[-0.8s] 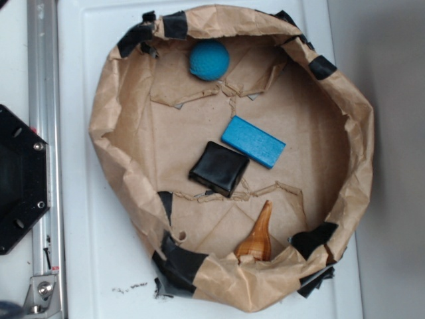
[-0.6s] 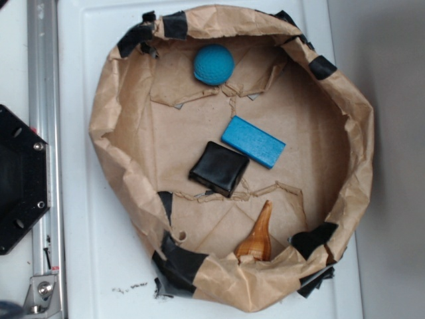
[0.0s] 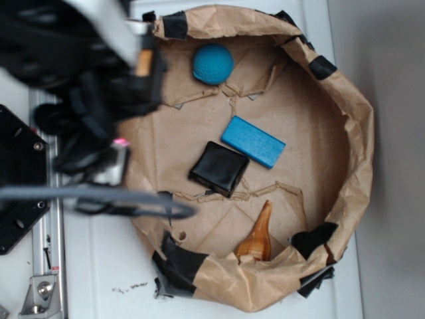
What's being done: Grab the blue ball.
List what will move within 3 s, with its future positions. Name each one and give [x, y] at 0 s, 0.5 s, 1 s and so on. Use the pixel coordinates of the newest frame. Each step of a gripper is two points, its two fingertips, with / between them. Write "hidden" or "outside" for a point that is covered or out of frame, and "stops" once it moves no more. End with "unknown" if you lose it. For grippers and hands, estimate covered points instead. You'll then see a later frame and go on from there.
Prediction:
blue dimpled ball: [213, 64] hidden hidden hidden hidden hidden [224, 84]
robot's right gripper: [123, 57]/[111, 143] [234, 41]/[210, 110] [227, 78]/[185, 121] [235, 37]/[197, 79] [214, 37]/[189, 67] [252, 62]/[231, 94] [249, 75]/[240, 111]

